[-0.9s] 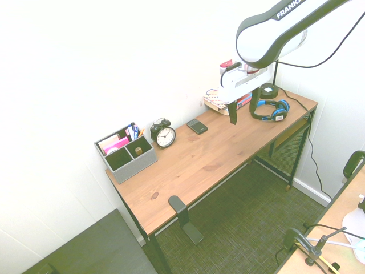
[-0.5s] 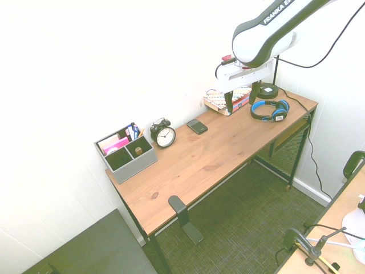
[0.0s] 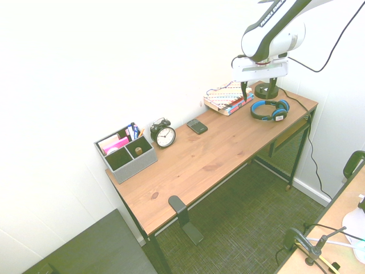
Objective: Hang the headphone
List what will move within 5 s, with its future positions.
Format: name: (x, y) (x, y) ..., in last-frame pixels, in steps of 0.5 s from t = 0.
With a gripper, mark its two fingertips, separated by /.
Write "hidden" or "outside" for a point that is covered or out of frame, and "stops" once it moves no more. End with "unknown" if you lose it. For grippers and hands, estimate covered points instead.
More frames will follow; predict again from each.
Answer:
blue and black headphones: (270, 111) (270, 111) (270, 111) (270, 111) (271, 110) (268, 105) (238, 96) (222, 145) (220, 189) (219, 230) (212, 246)
robot gripper: (246, 101)/(268, 98) (253, 108)/(272, 108) (251, 108)/(266, 108) (250, 109)/(260, 109) (251, 111)/(254, 111) (249, 107)/(252, 107) (217, 95)/(220, 94) (199, 153)/(202, 151) (194, 198)/(197, 196) (194, 233)/(197, 230) (189, 249)/(192, 247)

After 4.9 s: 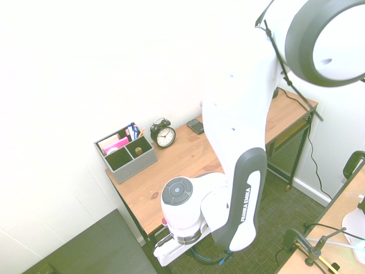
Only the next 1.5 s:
blue and black headphones: (213, 247) (210, 243) (204, 242) (195, 245)
robot gripper: (189, 249)/(192, 247) (187, 246)/(190, 243) (183, 243)/(191, 237) (177, 241)/(194, 231)

